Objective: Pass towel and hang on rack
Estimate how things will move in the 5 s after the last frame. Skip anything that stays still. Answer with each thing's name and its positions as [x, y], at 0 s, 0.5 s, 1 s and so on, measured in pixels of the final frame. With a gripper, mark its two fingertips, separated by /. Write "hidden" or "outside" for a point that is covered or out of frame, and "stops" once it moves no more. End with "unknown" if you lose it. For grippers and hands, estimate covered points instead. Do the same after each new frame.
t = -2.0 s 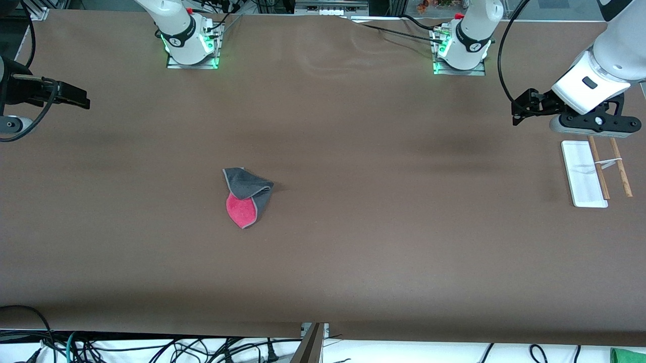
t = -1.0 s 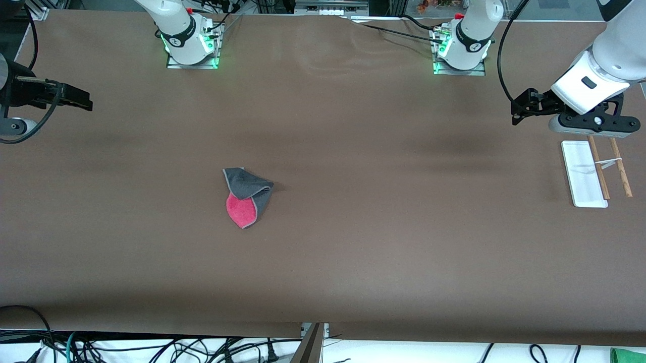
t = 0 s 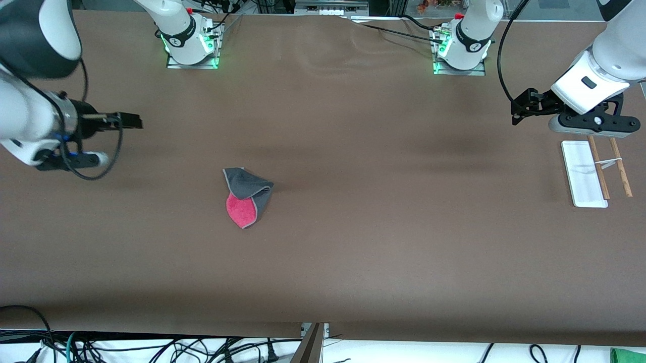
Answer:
grey and pink towel: [247, 196] [247, 196] [247, 196] [247, 196] [247, 196] [247, 196] [248, 195] [249, 192] [250, 188] [255, 188] [268, 185]
robot's right gripper: [105, 127]/[140, 125] [160, 155]/[186, 152] [190, 178]/[211, 172] [214, 186]/[231, 179] [223, 188]/[239, 181] [228, 185]/[243, 178] [234, 182]/[244, 178] [242, 176]/[242, 176] [241, 171]/[242, 171] [245, 173]/[245, 172] [259, 168]/[259, 168]

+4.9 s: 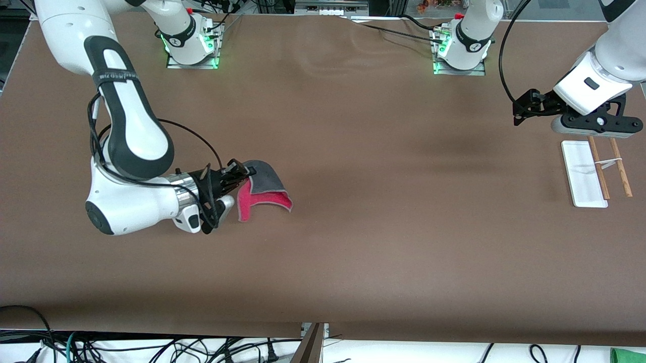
grey and pink towel: [262, 189] [287, 172] [325, 152] [352, 131] [368, 117] [376, 113] [378, 115] [380, 120] [382, 124] [401, 148] [465, 158]
robot's left gripper: [516, 122]/[557, 125] [503, 130]/[541, 136] [478, 125]/[502, 149] [443, 120]/[446, 156] [412, 119]/[403, 153] [403, 112]/[391, 145] [400, 118]/[390, 138] [394, 128]/[394, 128] [394, 128]/[394, 129] [397, 130]/[396, 130] [445, 140]/[444, 140]
robot's right gripper: [253, 171]/[254, 171] [281, 154]/[282, 153] [318, 133]/[319, 132] [348, 104]/[348, 104] [367, 87]/[367, 87] [377, 86]/[377, 85] [378, 88]/[379, 87] [379, 89]/[380, 89] [378, 91]/[380, 89] [362, 106]/[378, 80] [298, 130]/[314, 99]

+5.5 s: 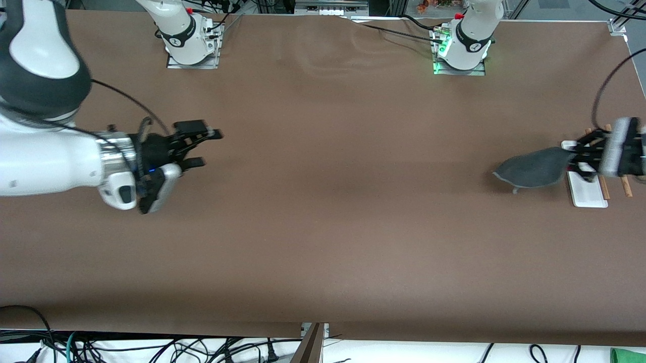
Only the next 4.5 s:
grey and pink towel: [535, 168] [606, 153] [609, 161] [610, 162] [607, 162] [602, 164] stops
robot's left gripper: [556, 154]/[556, 155] [637, 141]/[637, 142] outside outside outside outside outside [642, 161]/outside [572, 158]/[595, 182] [520, 150]/[554, 161]
robot's right gripper: [202, 162]/[218, 136] [116, 181]/[138, 153] [31, 180]/[67, 157] [3, 153]/[48, 142] [24, 99]/[69, 95] [35, 94]/[79, 95] [36, 101]/[80, 102] [37, 108]/[81, 109] stops

